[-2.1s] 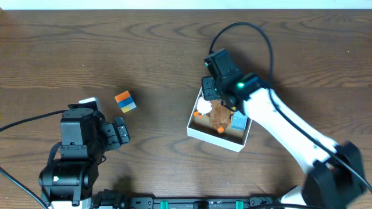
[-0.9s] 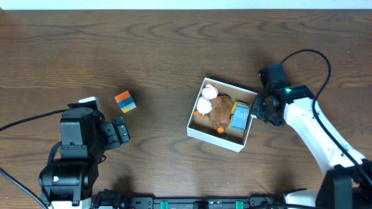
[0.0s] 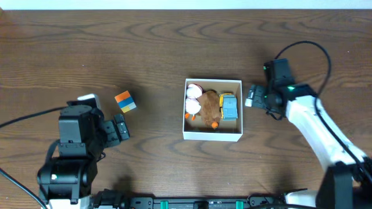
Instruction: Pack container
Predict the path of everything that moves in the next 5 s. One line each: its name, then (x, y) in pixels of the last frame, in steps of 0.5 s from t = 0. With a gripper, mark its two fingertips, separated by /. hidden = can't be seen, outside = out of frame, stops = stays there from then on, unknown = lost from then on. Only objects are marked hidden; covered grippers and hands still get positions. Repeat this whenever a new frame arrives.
robot's left gripper: (89, 125)/(121, 117) (104, 107)/(130, 93) (113, 107)/(136, 93) (114, 107)/(134, 95) (116, 110)/(133, 99) (118, 110)/(132, 101) (119, 111)/(130, 104) (133, 89)/(147, 87) (189, 96)/(200, 106) (208, 112)/(216, 123) (207, 110)/(217, 125)
robot's right gripper: (252, 97)/(278, 104) (265, 109)/(296, 116) (265, 111)/(296, 118) (265, 114)/(296, 120) (266, 115)/(296, 121) (266, 115)/(296, 121) (266, 114)/(296, 120) (265, 112)/(296, 118) (270, 107)/(300, 115) stops

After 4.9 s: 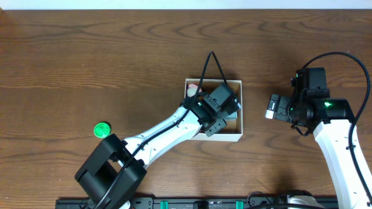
round green toy: (102, 130) (102, 130) (102, 130) (102, 130) (102, 130) (102, 130) (102, 130) (105, 129) (106, 128) (122, 109) hidden
robot's left gripper: (208, 111)/(217, 125) (205, 106)/(219, 127) (157, 86)/(186, 102) (59, 109)/(88, 91) (83, 124)/(105, 107) (95, 132)/(116, 115) (97, 135)/(117, 119) (100, 133)/(113, 123) (101, 132)/(112, 124) (101, 123)/(113, 115) (163, 96)/(177, 99)

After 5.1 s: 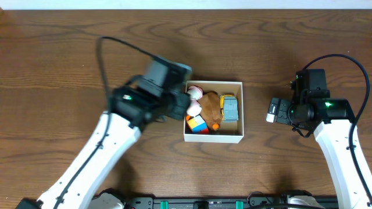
robot's left gripper: (177, 100)/(191, 105) (199, 121)/(211, 129) (190, 113)/(210, 127) (133, 76)/(165, 82) (95, 80)/(128, 77) (86, 112)/(121, 106) (88, 138)/(122, 133) stops
robot's right gripper: (270, 112)/(301, 119) (270, 112)/(301, 119) (270, 112)/(301, 119) (270, 84)/(301, 89) (272, 72)/(305, 76) (293, 105)/(329, 113) (289, 127)/(323, 136) (289, 127)/(323, 136) (278, 124)/(312, 124) (274, 113)/(308, 112) (271, 116)/(303, 116)

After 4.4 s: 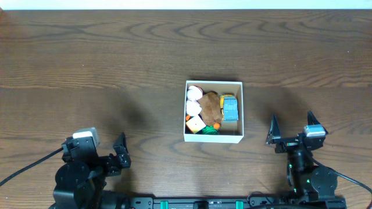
robot's left gripper: (89, 139)/(122, 135) (89, 139)/(122, 135) (89, 139)/(122, 135) (89, 140)/(122, 135) (81, 137)/(114, 128) (85, 116)/(116, 110) (92, 121)/(121, 115) stops

